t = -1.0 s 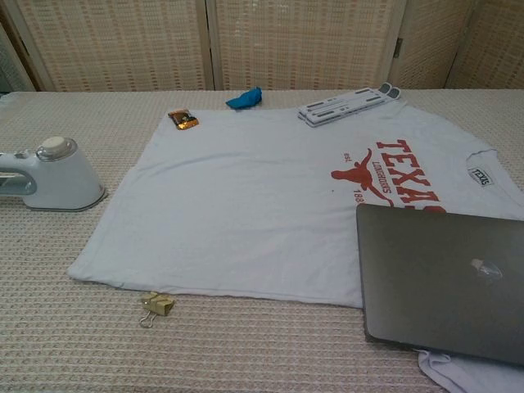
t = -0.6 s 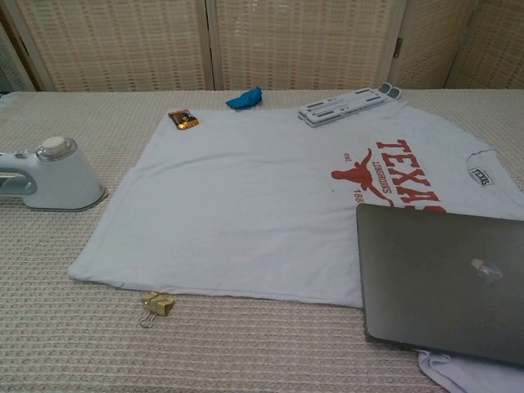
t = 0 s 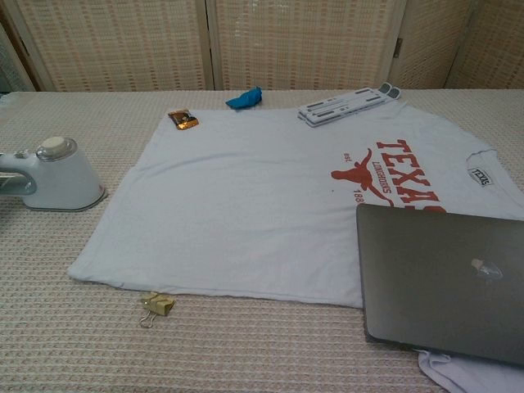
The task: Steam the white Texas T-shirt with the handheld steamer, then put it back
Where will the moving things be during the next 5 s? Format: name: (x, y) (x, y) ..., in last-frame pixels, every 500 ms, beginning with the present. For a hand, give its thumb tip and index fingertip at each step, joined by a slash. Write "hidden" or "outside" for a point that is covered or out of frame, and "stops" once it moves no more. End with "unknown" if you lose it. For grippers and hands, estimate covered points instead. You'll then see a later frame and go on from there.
white handheld steamer: (51, 175) (51, 175) (51, 175) (51, 175) (60, 147) (107, 124) (183, 147) (187, 165) (113, 147) (138, 158) (166, 175)
left robot hand: outside (3, 184)/(24, 125) (16, 186)/(21, 156) (25, 180)/(16, 156) (38, 154)/(28, 129) (87, 131)/(80, 99) (164, 149)/(160, 117) (170, 166)/(163, 141) (93, 150)/(87, 126) (117, 161)/(111, 132) (144, 173)/(139, 147)
right robot hand: outside outside outside outside (472, 156)/(437, 163) (355, 185)/(319, 181) (331, 212)/(300, 205) (333, 224)/(297, 213) (335, 227)/(299, 215) (337, 228)/(300, 217) (339, 229)/(302, 218)

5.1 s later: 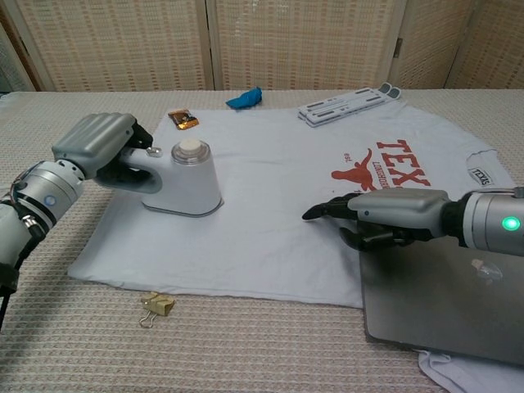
white handheld steamer: (172, 179) (147, 202) (133, 197) (154, 175) (179, 171) (164, 192) (126, 204) (74, 154) (59, 155) stops
left robot hand: (149, 176)/(145, 151) (121, 200)/(124, 173) (104, 195)/(110, 163) (129, 173)/(130, 144) (157, 170)/(156, 145) (139, 191)/(142, 163) (99, 200)/(103, 170) (53, 160)/(45, 132) (36, 164)/(28, 131) (20, 174)/(17, 102) outside
right robot hand: (340, 229)/(303, 218) (339, 229)/(301, 218) (342, 227)/(304, 216) (336, 225)/(299, 214) (328, 225)/(291, 214) (328, 227)/(291, 215) (339, 211)/(301, 199) (383, 165)/(344, 150) (430, 171)/(395, 139) (494, 166)/(457, 122) outside

